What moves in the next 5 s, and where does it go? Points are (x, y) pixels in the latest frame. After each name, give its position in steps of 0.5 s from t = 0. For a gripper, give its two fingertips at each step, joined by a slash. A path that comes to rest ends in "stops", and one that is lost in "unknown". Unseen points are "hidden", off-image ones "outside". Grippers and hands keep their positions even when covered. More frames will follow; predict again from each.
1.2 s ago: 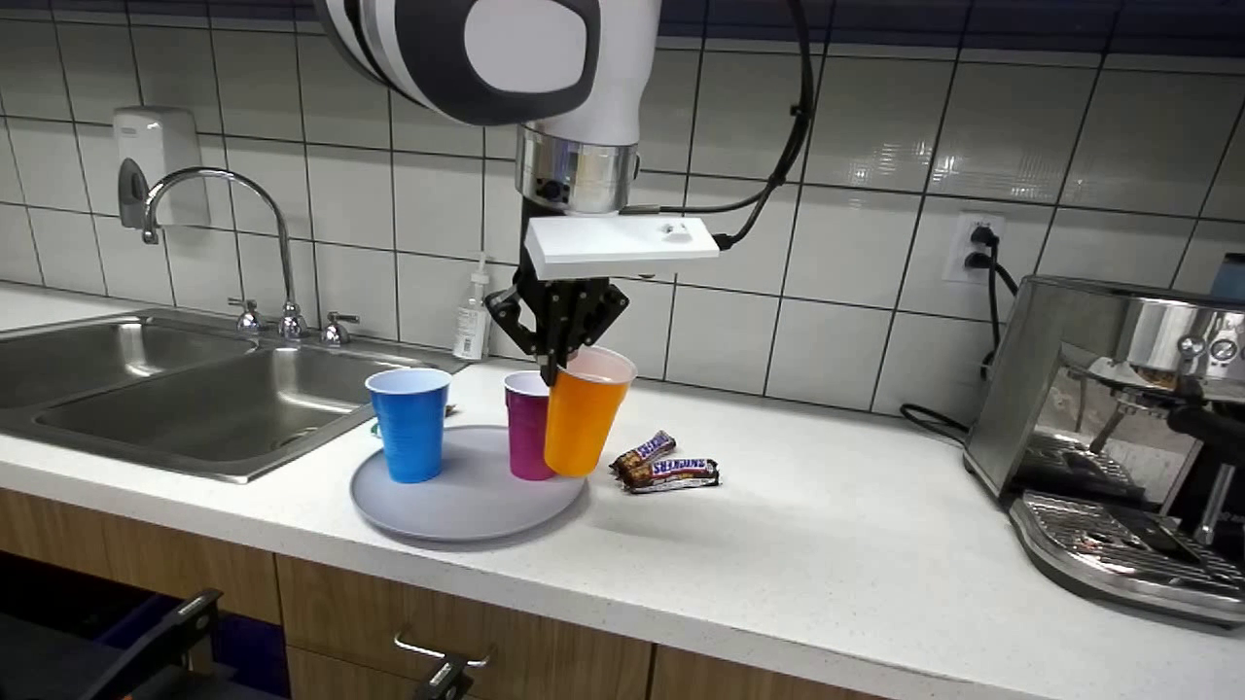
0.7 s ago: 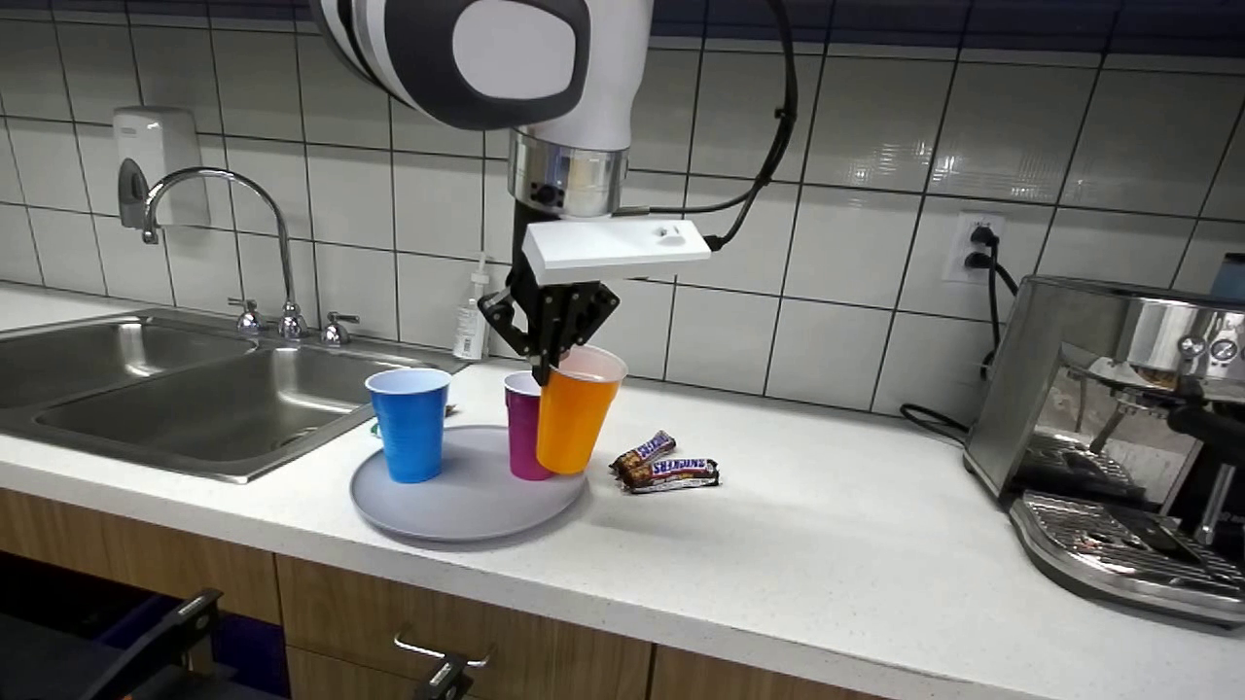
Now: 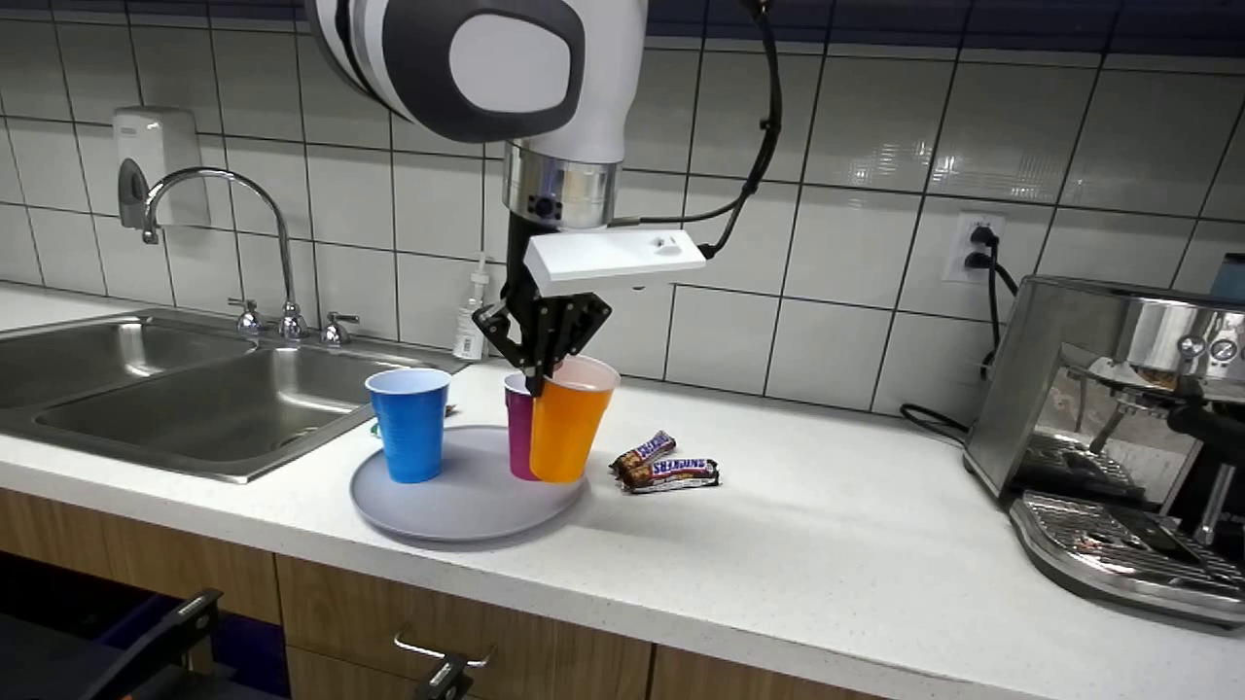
orange plastic cup: (568, 418) (557, 422) (545, 429) (536, 438) (533, 450) stops
gripper: (539, 391)/(535, 393) (527, 396)/(523, 397) (515, 402)/(511, 403) (506, 411)/(502, 413) (502, 423)/(498, 424) (502, 430)/(498, 431) (515, 431)/(482, 443) (533, 413)/(462, 440) (546, 399)/(474, 425) (593, 379)/(517, 402) (644, 351)/(563, 375)

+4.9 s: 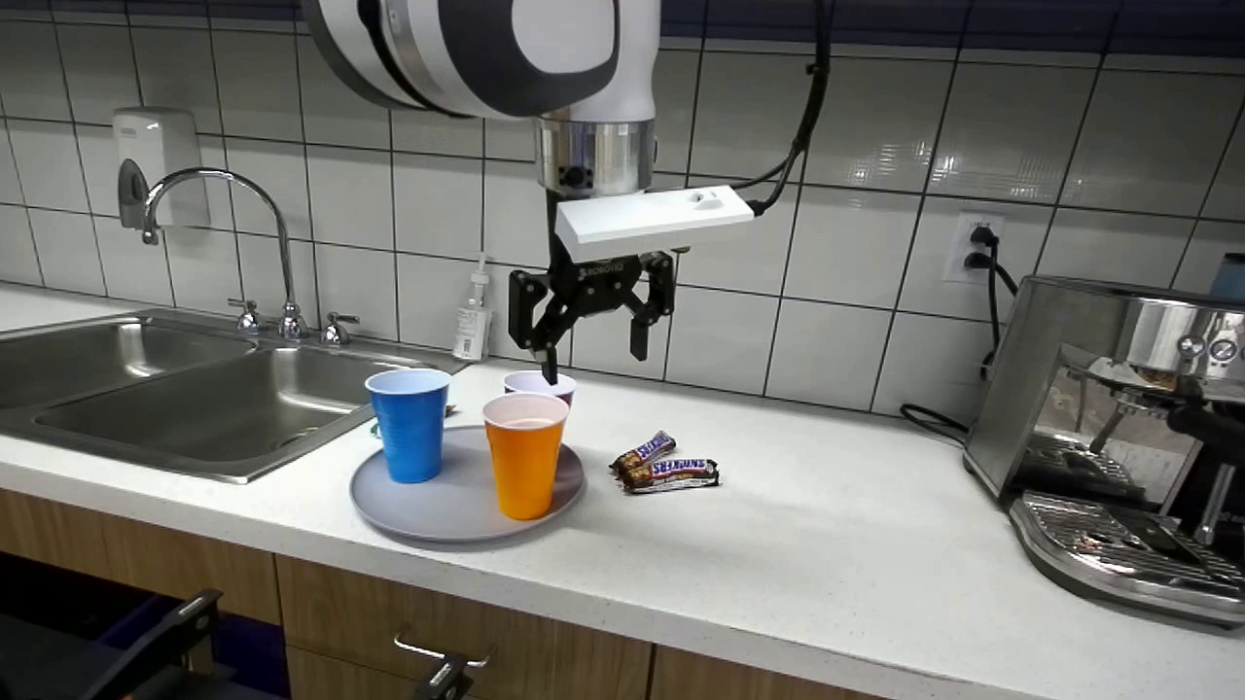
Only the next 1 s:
gripper: (634, 356)/(555, 381) (666, 338)/(576, 358) (693, 341)/(596, 358)

